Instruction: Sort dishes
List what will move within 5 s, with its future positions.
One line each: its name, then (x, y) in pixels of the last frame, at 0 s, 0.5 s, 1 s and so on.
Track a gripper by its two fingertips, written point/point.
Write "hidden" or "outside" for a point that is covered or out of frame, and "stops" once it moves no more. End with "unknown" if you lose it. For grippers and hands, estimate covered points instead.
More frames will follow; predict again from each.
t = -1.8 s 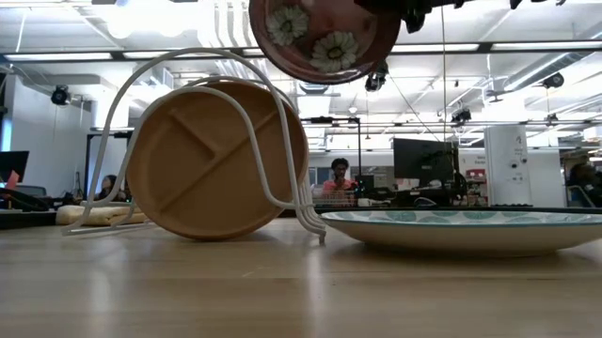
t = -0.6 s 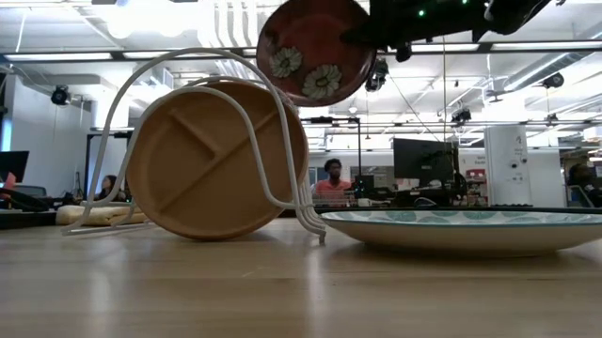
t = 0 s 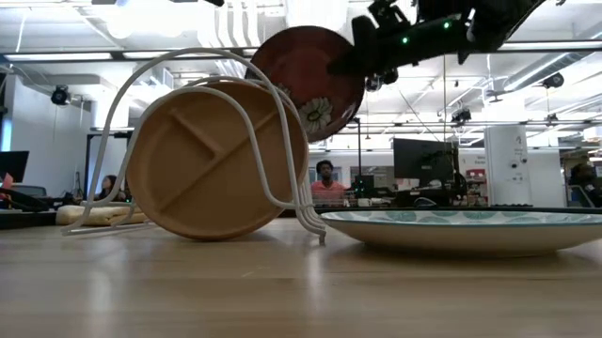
red floral plate: (305, 84) (296, 106) (287, 119) (277, 133) (276, 136) (276, 141) (276, 145) (277, 147) (268, 153) (259, 159) (256, 161)
robot's left gripper: outside/(221, 3) outside/(219, 9) (206, 1)/(218, 11) (202, 6)/(215, 16) (201, 8)/(214, 18) stops
robot's right gripper: (331, 66)/(331, 67) (319, 87)/(320, 87) (308, 100)/(308, 100) (298, 113)/(299, 113) (297, 115)/(298, 116) (296, 122)/(296, 122) (297, 126)/(297, 126) (296, 125)/(298, 125) (296, 125)/(298, 125) (295, 123)/(300, 124) (300, 126)/(306, 128)

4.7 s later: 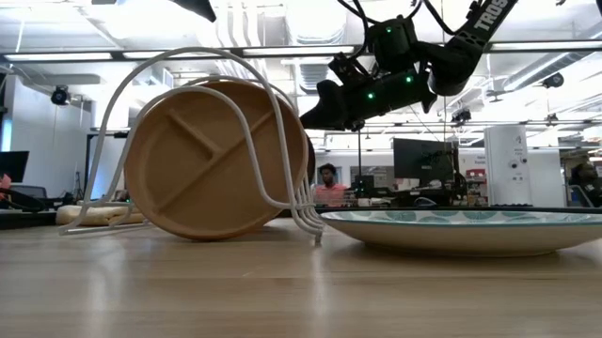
white plate with teal pattern: (467, 230) (467, 230) (467, 230) (467, 230) (467, 230) (467, 230) (471, 230) (481, 226) (490, 216) (498, 205) (508, 202)
robot's left gripper: (199, 10)/(213, 19) (206, 14)/(219, 21) (220, 0)/outside outside outside outside (230, 5)/(235, 1) (249, 14)/(247, 3) outside (310, 45)/(326, 8) (331, 28)/outside
robot's right gripper: (295, 124)/(301, 125) (310, 127)/(317, 130) (380, 130)/(382, 137) (444, 168)/(444, 180) (469, 189)/(473, 205) (490, 225)/(492, 237) (481, 229)/(482, 233) (481, 208)/(481, 208) (488, 190)/(488, 190) (471, 143)/(471, 143) (462, 118)/(462, 118)

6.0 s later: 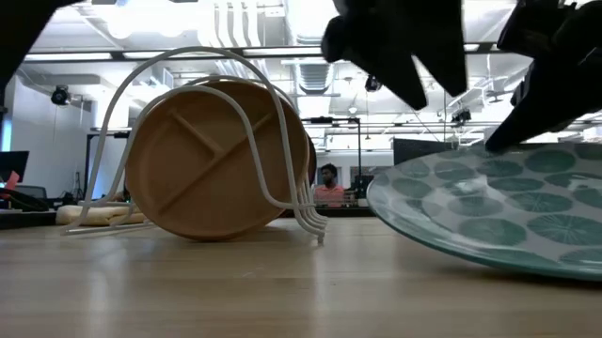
white plate with teal pattern: (531, 210) (531, 211) (532, 213) (532, 215) (532, 216) (532, 214) (538, 224) (545, 234) (542, 228) (532, 216) (537, 217)
robot's left gripper: (422, 103)/(457, 90) (412, 126)/(427, 126) (436, 181)/(437, 181) (443, 207)/(443, 207) (444, 244)/(444, 244) (439, 257)/(439, 257) (437, 258)/(437, 258) (435, 278)/(435, 278) (432, 282)/(432, 282) (429, 296)/(429, 296) (435, 291)/(435, 291)
robot's right gripper: (490, 145)/(490, 145) (499, 160)/(499, 160) (500, 162)/(500, 162) (508, 175)/(508, 175) (510, 180)/(510, 180) (511, 179)/(511, 180) (531, 186)/(535, 197) (595, 218)/(598, 229) outside (584, 183)/(595, 226) (573, 201)/(574, 204)

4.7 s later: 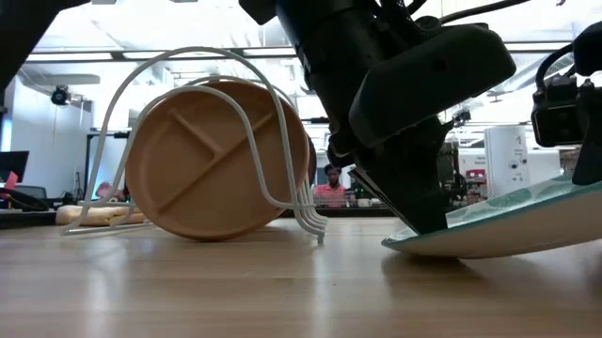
white plate with teal pattern: (530, 214) (542, 220) (554, 225) (533, 159) (511, 92) (480, 47) (433, 35) (387, 23) (360, 40) (340, 50) (325, 58)
robot's left gripper: (430, 294)/(430, 294) (439, 283)/(439, 283) (443, 213)/(443, 213) (453, 153)/(468, 155) (398, 23)/(407, 23) outside outside (204, 14)/(210, 19) (204, 24)/(210, 30) (194, 36)/(199, 44) (188, 45)/(193, 53)
robot's right gripper: (583, 187)/(588, 215) (574, 205)/(574, 206) (570, 198)/(570, 198) (567, 194)/(567, 194) (522, 122)/(522, 123) (478, 47)/(478, 47) (457, 14)/(457, 14) outside (395, 22)/(395, 22) (381, 29)/(381, 29) (363, 46)/(363, 46)

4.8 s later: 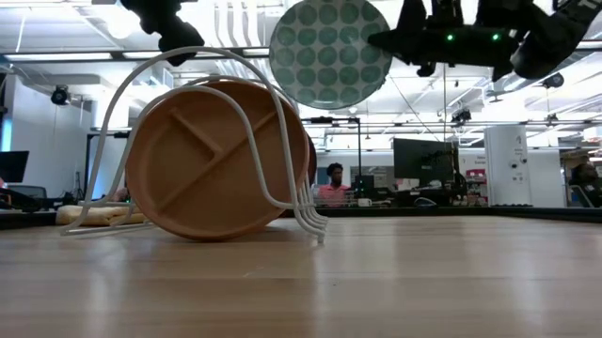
white plate with teal pattern: (331, 53) (316, 67) (311, 77) (301, 93) (291, 108) (289, 115) (287, 127) (287, 131) (288, 139) (290, 148) (290, 149)
robot's right gripper: (371, 39)/(371, 39) (356, 53)/(356, 53) (350, 63)/(350, 63) (338, 77)/(338, 77) (326, 90)/(326, 90) (322, 96)/(322, 96) (320, 105)/(320, 105) (320, 110)/(320, 110) (320, 115)/(320, 115) (320, 124)/(320, 124) (320, 125)/(320, 125)

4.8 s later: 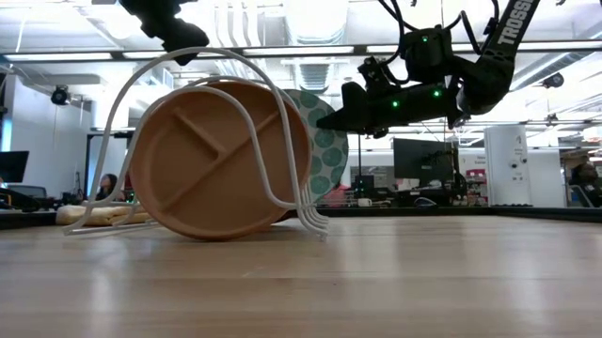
white plate with teal pattern: (290, 148) (290, 149) (290, 149) (278, 160) (271, 166) (271, 166) (268, 166) (265, 165) stops
robot's right gripper: (320, 125)/(320, 125) (321, 127)/(321, 127) (321, 127)/(321, 127) (318, 124)/(320, 125) (318, 124)/(320, 124) (325, 121)/(326, 121) (324, 139)/(324, 139) (322, 140)/(322, 140) (320, 141)/(320, 141) (324, 139)/(324, 139) (351, 135)/(351, 135)

